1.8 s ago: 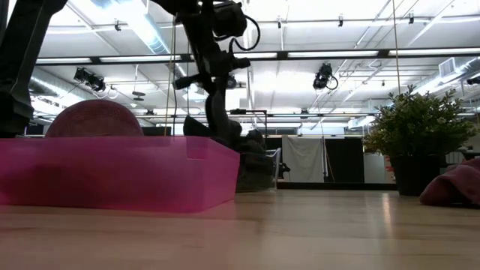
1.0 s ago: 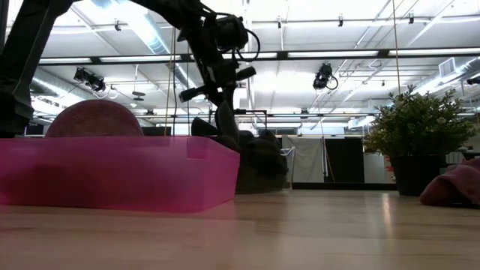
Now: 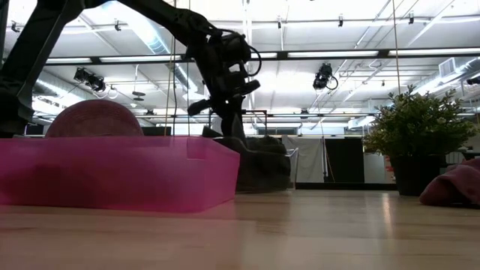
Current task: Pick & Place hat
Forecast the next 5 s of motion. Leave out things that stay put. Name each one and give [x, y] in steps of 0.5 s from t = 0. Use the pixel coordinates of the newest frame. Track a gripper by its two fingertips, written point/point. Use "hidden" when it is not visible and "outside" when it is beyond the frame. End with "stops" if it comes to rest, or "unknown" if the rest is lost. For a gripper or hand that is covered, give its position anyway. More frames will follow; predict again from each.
pink fabric cap: [467, 184] [467, 184] [467, 184] [467, 184] [467, 184] [469, 185] [471, 186] [456, 167] [429, 137] hidden hidden
robot's left gripper: [240, 131]/[238, 132] [243, 129]/[235, 134] [231, 106]/[220, 113] [211, 59]/[210, 61] [223, 36]/[226, 32] [223, 36]/[226, 32] [223, 36]/[226, 31] [223, 36]/[226, 31] [223, 36]/[226, 31] [239, 7]/outside outside
robot's right gripper: outside outside outside [337, 8]/[342, 22] [437, 57]/[441, 72] outside outside outside [411, 46]/[411, 48] outside outside

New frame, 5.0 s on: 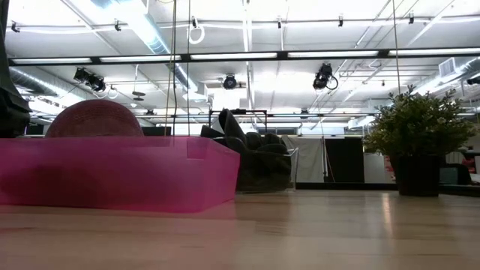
pink fabric cap: hidden hidden hidden hidden hidden hidden hidden [164, 87] [164, 110] [173, 128] [193, 132]
pink plastic bin: [114, 174] [114, 174] [114, 174] [114, 174] [114, 174] [114, 174] [114, 174] [114, 174] [114, 174] [117, 174] [133, 174]
pink woven round hat: [93, 149] [93, 149] [93, 149] [93, 149] [93, 149] [93, 149] [93, 149] [93, 149] [93, 149] [95, 149] [107, 151]
robot's left gripper: outside outside outside outside outside outside outside [152, 10]/[151, 10] [165, 39]/[163, 39] [184, 73]/[183, 73] [202, 75]/[200, 76]
robot's right gripper: outside outside outside outside outside outside outside outside/[294, 12] outside/[292, 17] stops

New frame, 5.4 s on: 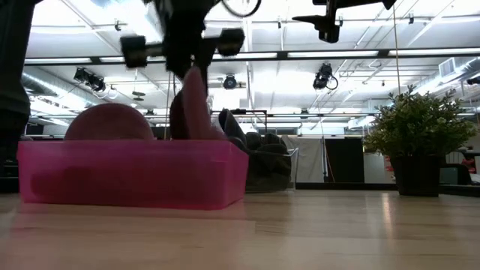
pink fabric cap: [193, 140] [184, 155] [177, 160] [179, 157] stops
pink plastic bin: [133, 174] [151, 175] [157, 175] stops
pink woven round hat: [107, 151] [120, 154] [121, 157] stops
robot's left gripper: [205, 93]/[204, 94] [195, 120]/[194, 120] [182, 141]/[177, 144] [200, 111]/[185, 125] [178, 90]/[158, 101] [198, 33]/[199, 28] [207, 21]/[207, 21] [224, 7]/[224, 7] outside [147, 14]/[147, 14] [137, 29]/[137, 29]
robot's right gripper: outside/[294, 17] outside/[294, 20] outside/[294, 22] outside/[294, 22] outside/[294, 20] [311, 5]/[318, 41] [333, 26]/[333, 29] [346, 48]/[346, 49] [343, 52]/[344, 54] [346, 57]/[347, 59] [353, 59]/[353, 61]

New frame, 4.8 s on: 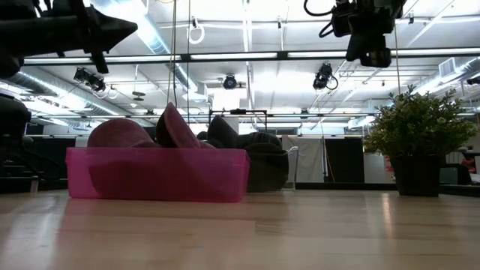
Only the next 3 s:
robot's left gripper: [138, 24]/[138, 24] [138, 30]/[138, 30] [137, 30]/[137, 30] [136, 33]/[136, 33] [140, 79]/[140, 79] [134, 77]/[134, 77] [132, 87]/[132, 87]
robot's right gripper: [348, 58]/[349, 59] [357, 60]/[357, 62] [355, 63]/[356, 65] [354, 63]/[355, 65] [357, 61]/[358, 63] [361, 65]/[362, 66] [394, 73]/[394, 75]

